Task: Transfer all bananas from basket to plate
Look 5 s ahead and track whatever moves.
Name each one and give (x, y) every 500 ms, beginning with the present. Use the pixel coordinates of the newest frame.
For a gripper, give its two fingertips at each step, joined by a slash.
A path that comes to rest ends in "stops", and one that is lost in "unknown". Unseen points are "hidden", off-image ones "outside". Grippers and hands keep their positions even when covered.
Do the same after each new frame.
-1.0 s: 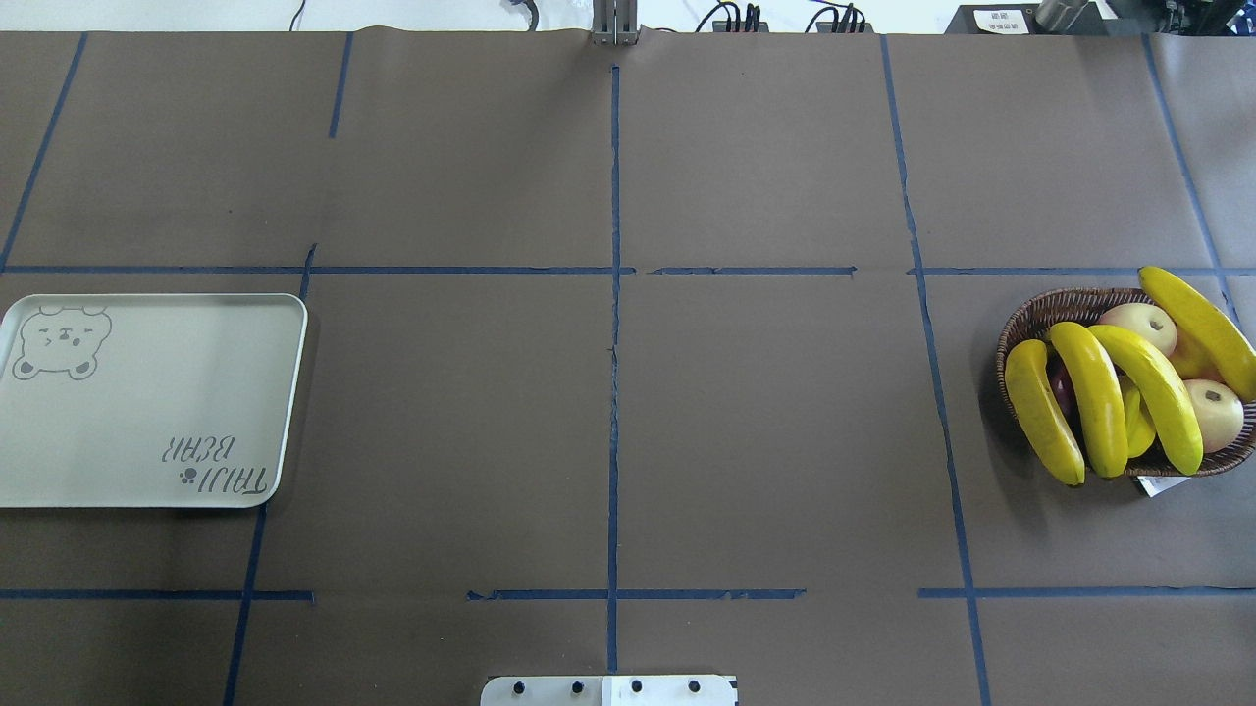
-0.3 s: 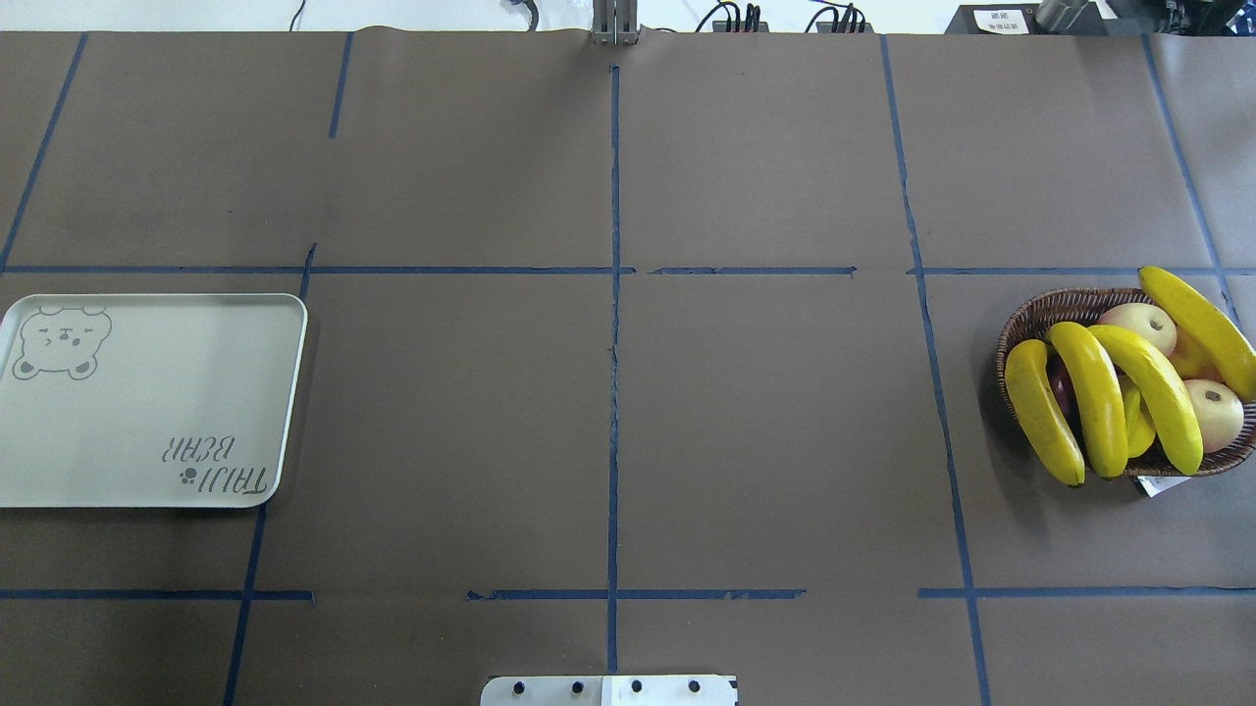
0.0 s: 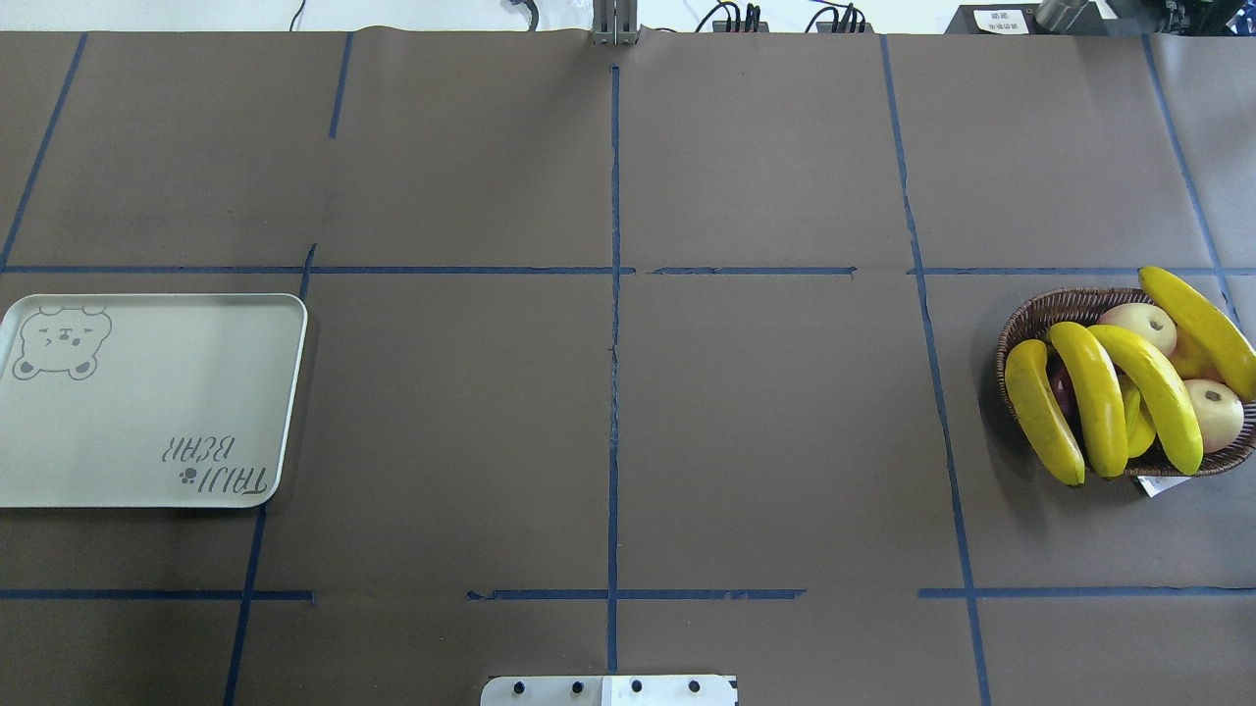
yellow banana: (1203, 331) (1203, 331) (1203, 331) (1203, 331) (1203, 331) (1203, 331) (1203, 331) (1204, 331) (1204, 330) (1209, 326) (1247, 287)
robot's right gripper: outside outside outside outside outside (1222, 356)/outside (1205, 373)/outside (1204, 375)/outside (1208, 373)/(1250, 351) (1218, 368)/(1245, 354) outside

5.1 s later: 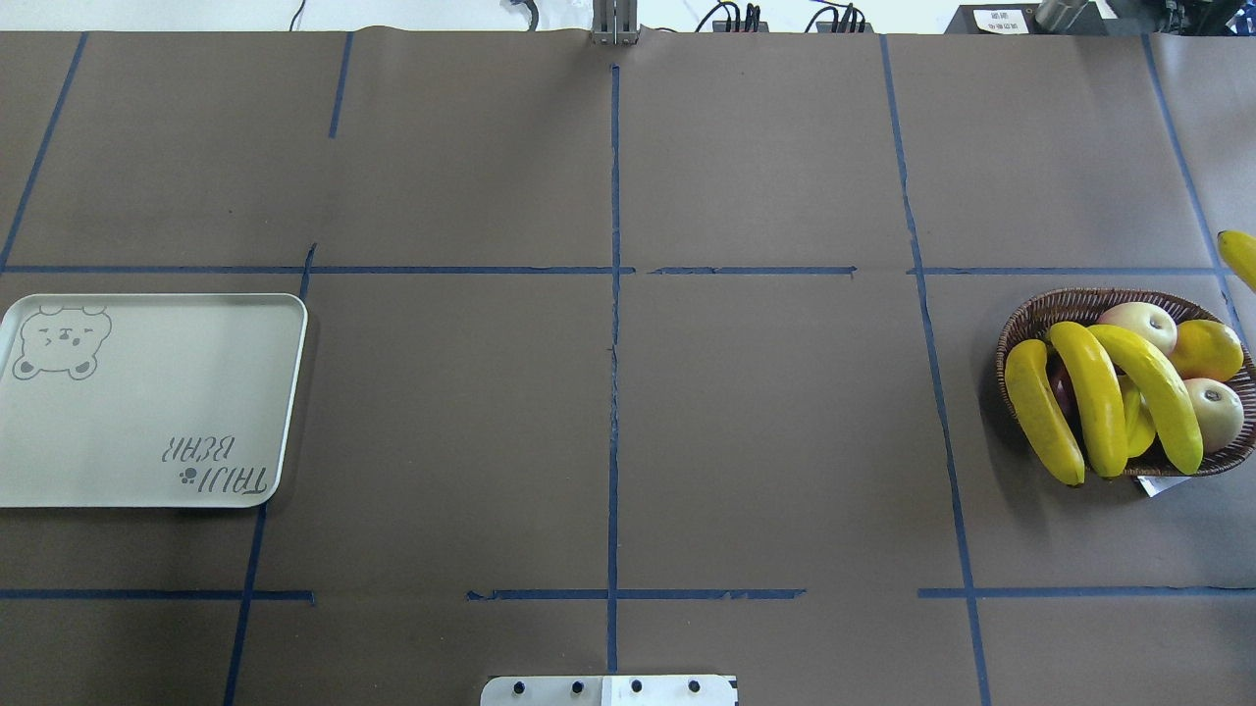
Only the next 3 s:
yellow banana: (1254, 280) (1221, 251) (1031, 203) (829, 221) (673, 263) (589, 290) (576, 294)
robot's left gripper: outside outside outside (8, 143)/(73, 113) (209, 161)/(270, 116) (345, 179)/(397, 114) (471, 209)/(515, 130)
robot's right gripper: outside (1231, 303)/outside (1025, 229)/(1052, 227) (797, 244)/(830, 248) (641, 306)/(678, 306) (561, 340)/(599, 340) (555, 342)/(593, 342)

